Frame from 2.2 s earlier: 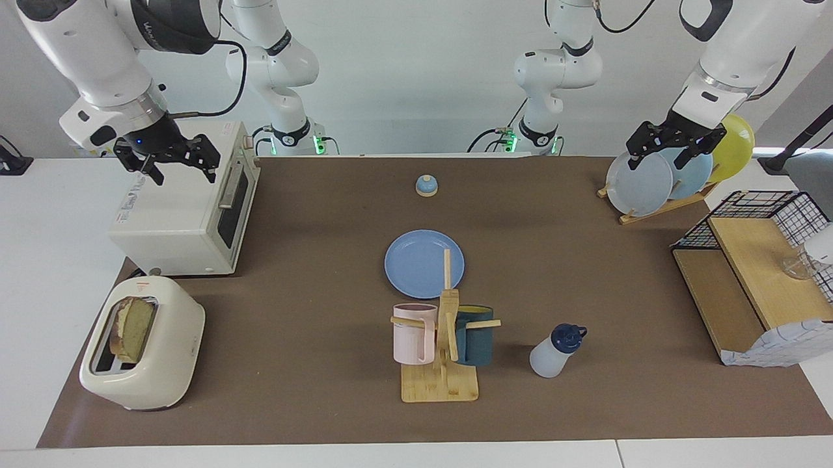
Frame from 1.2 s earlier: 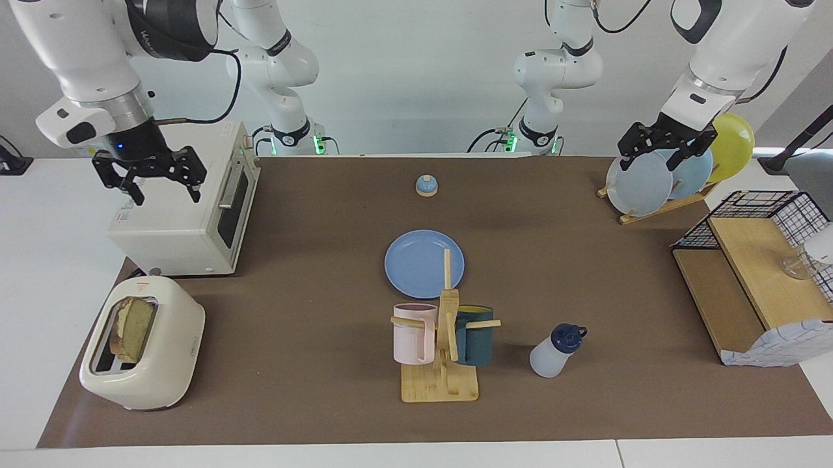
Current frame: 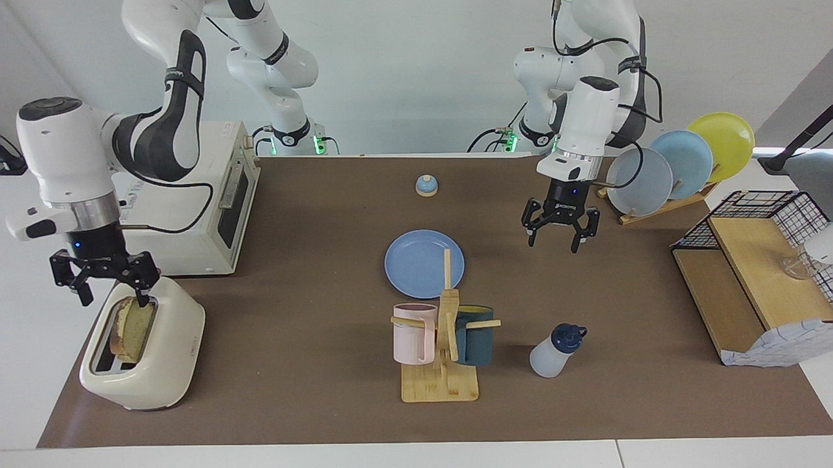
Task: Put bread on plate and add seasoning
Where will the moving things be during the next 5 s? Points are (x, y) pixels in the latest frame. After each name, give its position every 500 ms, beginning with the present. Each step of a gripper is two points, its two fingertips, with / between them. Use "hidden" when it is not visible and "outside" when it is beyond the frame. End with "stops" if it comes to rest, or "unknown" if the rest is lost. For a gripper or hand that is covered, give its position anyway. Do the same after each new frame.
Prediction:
slice of bread: (131, 331) (129, 329) (126, 326) (137, 277) (232, 257) (324, 244) (384, 247) (419, 250) (420, 252) (414, 256) (410, 257)
robot's left gripper: (533, 247)/(573, 253) (519, 279)/(557, 285) (518, 296)/(555, 300) (513, 318)/(550, 317) (522, 334)/(560, 332) (532, 345)/(571, 342) (526, 349)/(565, 346) (529, 353)/(569, 350) (530, 353)/(569, 350) (533, 355)/(571, 350) (535, 357)/(573, 353)
robot's right gripper: (91, 305)/(143, 305) (102, 317)/(138, 317) (112, 310)/(119, 309) (120, 268)/(125, 267) (223, 241)/(228, 240) (317, 227)/(320, 226) (384, 233)/(387, 232) (418, 235)/(420, 234) (408, 238)/(410, 237) (396, 246)/(399, 245) (393, 246)/(403, 245)

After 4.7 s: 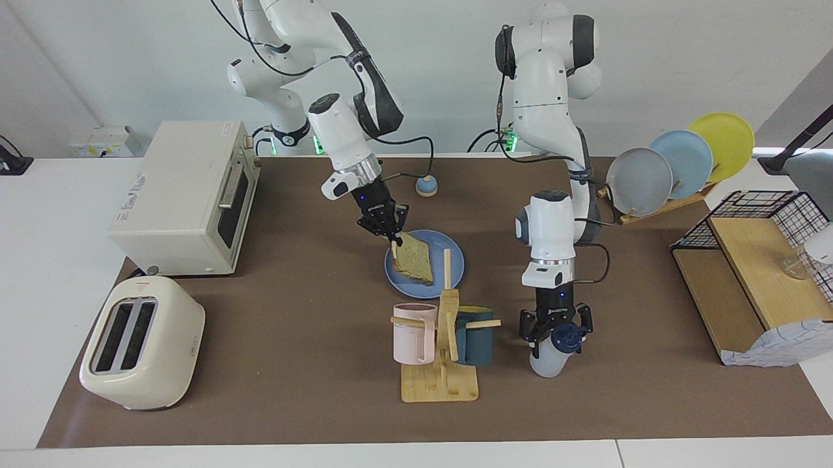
seasoning bottle with blue cap: (554, 351) (554, 351) (560, 357) (551, 339) (535, 254) (504, 197) (499, 187) (496, 180) stops
robot's left gripper: (538, 357)/(577, 352) (536, 359)/(570, 355) (547, 366)/(569, 364) (539, 345)/(561, 347) (528, 253)/(545, 265) (504, 195)/(511, 211) (497, 180)/(502, 195) stops
robot's right gripper: (397, 246)/(399, 245) (388, 245)/(410, 241) (384, 238)/(417, 232) (370, 221)/(407, 213) (383, 195)/(420, 186) (418, 170)/(450, 162) (445, 159)/(465, 154) (462, 153)/(478, 148) (461, 160)/(476, 155) (466, 159)/(478, 156) (470, 159)/(473, 158)

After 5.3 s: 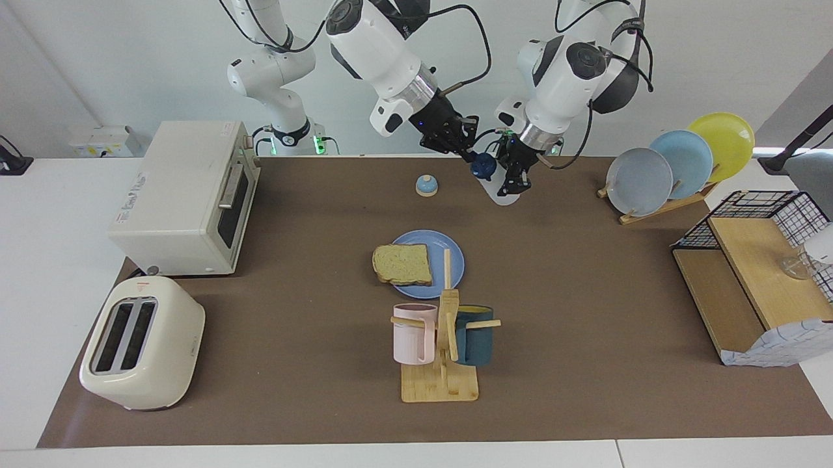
seasoning bottle with blue cap: (497, 179) (496, 179) (496, 179) (502, 183) (499, 198) (488, 215) (484, 222) (481, 228) (478, 229) (475, 226) (483, 236)
robot's left gripper: (497, 179)/(502, 195) (497, 179)/(502, 195) (496, 179)/(501, 194) (503, 182)/(508, 197) (510, 195)/(515, 209) (502, 215)/(505, 227) (495, 226)/(493, 238) (491, 230)/(487, 241) (492, 223)/(485, 233) (490, 220)/(482, 230) (497, 230)/(489, 241)
robot's right gripper: (471, 160)/(472, 159) (468, 162)/(470, 162) (462, 169)/(464, 168) (401, 197)/(429, 195) (257, 201)/(298, 205) (186, 178)/(232, 180) (179, 180)/(225, 182) stops

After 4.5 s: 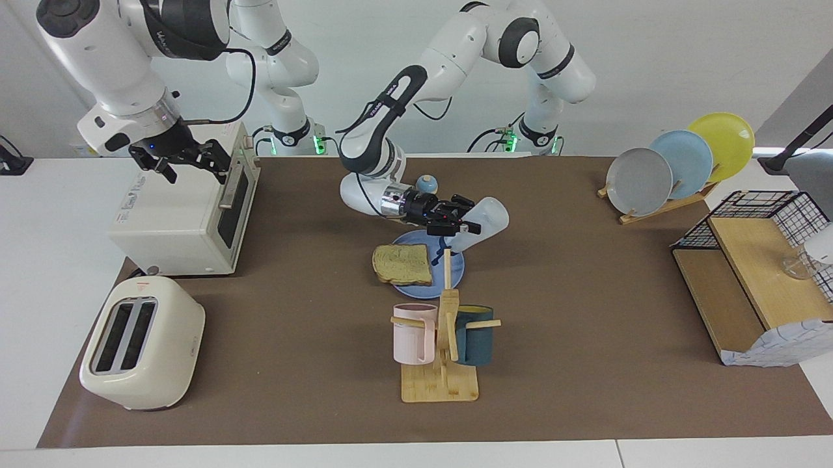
seasoning bottle with blue cap: (475, 226) (483, 237) (456, 228) (487, 246) (471, 237) (460, 232) (487, 243) (511, 224) (544, 228) (567, 255) (568, 288)
robot's left gripper: (490, 220)/(482, 230) (498, 230)/(490, 241) (472, 224)/(462, 234) (500, 239)/(492, 251) (474, 229)/(464, 239) (478, 230)/(469, 240) (499, 240)/(494, 251) (528, 217)/(530, 227) (558, 218)/(575, 225) (556, 267)/(580, 270) (553, 296)/(575, 299)

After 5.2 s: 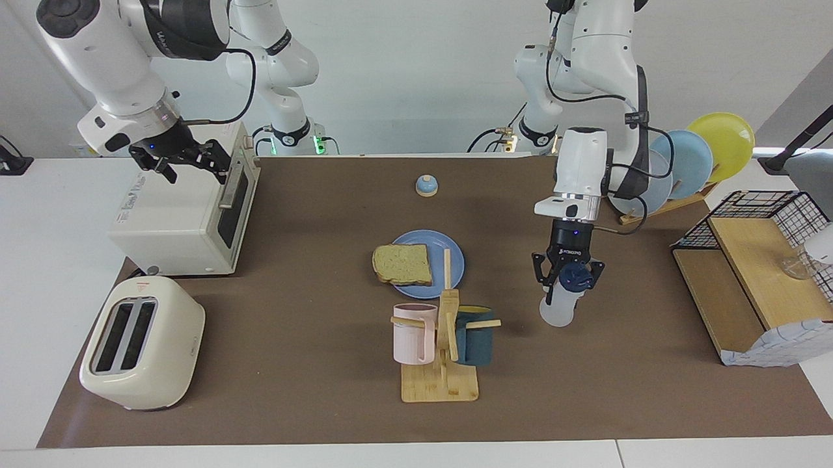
seasoning bottle with blue cap: (565, 296) (558, 315) (551, 333) stops
robot's left gripper: (552, 304)/(574, 307) (541, 331)/(562, 335) (541, 339)/(560, 343) (538, 338)/(568, 343) (537, 335)/(577, 341) (537, 332)/(576, 338) (534, 300)/(573, 306) (523, 253)/(564, 257) (537, 212)/(581, 212) (572, 181)/(619, 182) (628, 161)/(677, 163)

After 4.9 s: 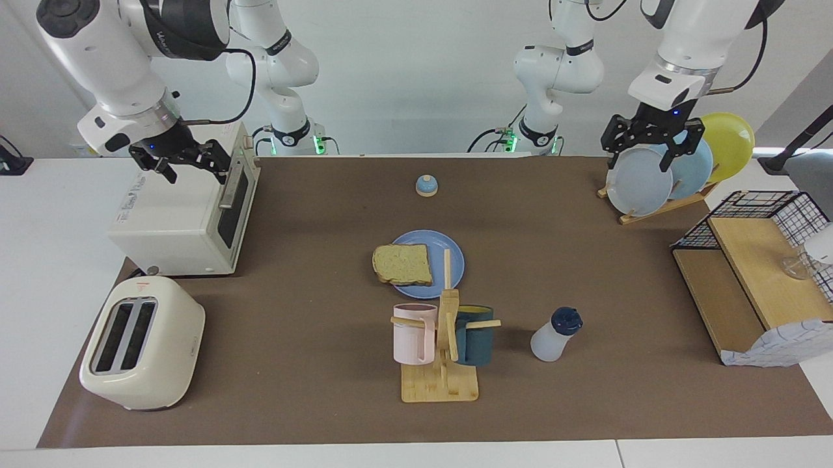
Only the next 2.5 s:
robot's left gripper: (614, 165)/(663, 167) (643, 156)/(692, 158) (653, 156)/(697, 159) (646, 161)/(692, 163) (644, 162)/(690, 164) (640, 163)/(686, 166)

